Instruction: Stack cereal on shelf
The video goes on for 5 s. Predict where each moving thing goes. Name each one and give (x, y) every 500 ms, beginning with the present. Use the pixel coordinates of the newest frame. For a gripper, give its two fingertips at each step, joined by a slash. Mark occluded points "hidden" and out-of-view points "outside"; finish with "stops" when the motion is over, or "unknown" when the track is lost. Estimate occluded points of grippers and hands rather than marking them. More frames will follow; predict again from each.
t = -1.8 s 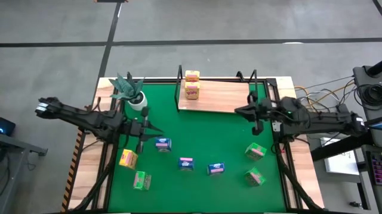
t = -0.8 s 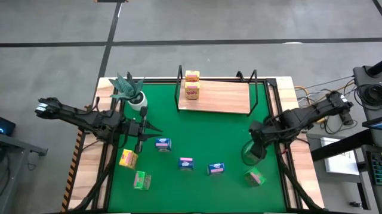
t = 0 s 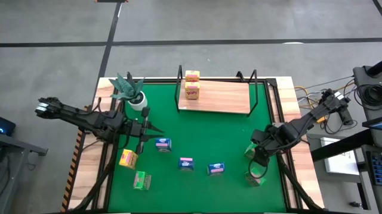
green cereal box: (255, 152) (255, 152) (249, 149) (237, 140) (223, 118) (217, 101) (215, 93) (213, 91) stops
robot's right gripper: (256, 154)/(260, 145) (256, 154)/(259, 145) (254, 154)/(256, 148) (241, 143)/(243, 138) (222, 117)/(224, 112) (217, 97)/(218, 92) (214, 91)/(215, 85) (212, 90)/(212, 83) (211, 87)/(213, 80) (212, 83)/(212, 82) (211, 82)/(211, 82)

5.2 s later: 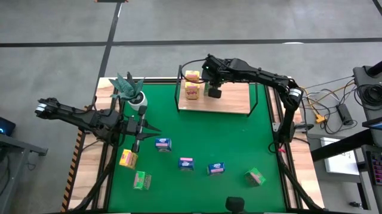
green cereal box: (211, 89) (211, 89) (211, 89) (212, 89) (213, 89) (213, 86) (214, 85) (215, 83) stops
robot's right gripper: (211, 81)/(211, 81) (208, 82)/(208, 82) (206, 85)/(206, 85) (211, 86)/(211, 86) (213, 88)/(213, 88) (210, 93)/(210, 93) (209, 90)/(209, 90) (211, 88)/(211, 88) (212, 87)/(212, 87) (214, 86)/(214, 86) (211, 93)/(211, 92)

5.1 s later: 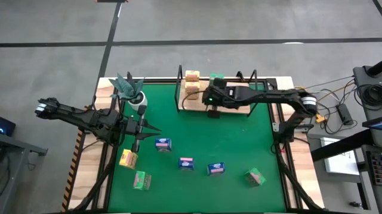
blue cereal box: (186, 163) (186, 163) (186, 163) (186, 163) (186, 163) (186, 163) (186, 163) (186, 163) (186, 163) (187, 159) (196, 144)
robot's right gripper: (209, 97)/(209, 97) (198, 135)/(198, 135) (190, 151)/(190, 150) (189, 162)/(188, 150) (185, 166)/(185, 153) (186, 166)/(186, 154) (188, 169)/(187, 157) (188, 168)/(188, 159) (188, 167)/(188, 160) (189, 164)/(189, 157) (198, 148)/(198, 141)

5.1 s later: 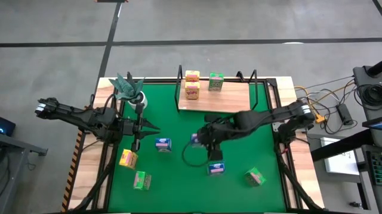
blue cereal box: (198, 140) (218, 103) (228, 99) (233, 97) (234, 97) (235, 96) (235, 96) (235, 95) (235, 94) (235, 92) (235, 90)
robot's right gripper: (202, 143)/(201, 135) (222, 105)/(223, 99) (234, 98)/(237, 93) (232, 99)/(236, 93) (230, 93)/(235, 86) (225, 105)/(227, 100) (232, 115)/(232, 114) (236, 102)/(236, 102) (235, 101)/(236, 101) (234, 102)/(234, 102) (232, 99)/(232, 99)

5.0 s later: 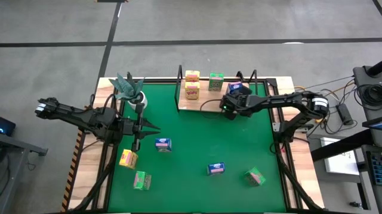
blue cereal box: (235, 90) (235, 87) (237, 84) stops
robot's left gripper: (161, 130)/(160, 132) (161, 130)/(160, 132) (161, 130)/(160, 132) (161, 130)/(160, 132) (161, 130)/(160, 132) (161, 130)/(160, 132) (161, 130)/(160, 132) (161, 130)/(160, 132) (161, 131)/(161, 133) (164, 139)/(164, 141) (161, 139)/(161, 146)
robot's right gripper: (232, 99)/(232, 99) (229, 94)/(229, 94) (233, 91)/(233, 91) (236, 93)/(236, 93) (238, 91)/(238, 90) (231, 91)/(231, 90) (231, 90)/(231, 90) (226, 96)/(226, 96) (214, 120)/(214, 120) (216, 126)/(216, 126) (216, 126)/(216, 126)

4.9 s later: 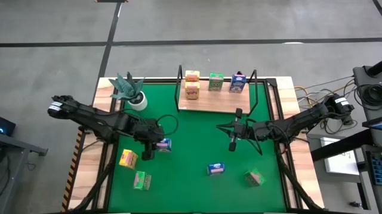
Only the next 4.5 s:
blue cereal box: (163, 144) (163, 144) (163, 144) (169, 144) (175, 143) (187, 133) (205, 116) (218, 103) (225, 97) (226, 97)
robot's left gripper: (160, 142)/(160, 148) (161, 135)/(161, 146) (161, 137)/(160, 147) (161, 139)/(161, 145) (171, 136)/(170, 143) (180, 127)/(179, 134) (199, 110)/(199, 116) (213, 95)/(214, 101) (219, 92)/(220, 98) (220, 92)/(221, 98)
robot's right gripper: (216, 126)/(216, 126) (216, 127)/(216, 126) (216, 127)/(216, 126) (216, 127)/(216, 126) (222, 125)/(222, 125) (232, 121)/(232, 121) (237, 120)/(237, 120) (243, 128)/(243, 127) stops

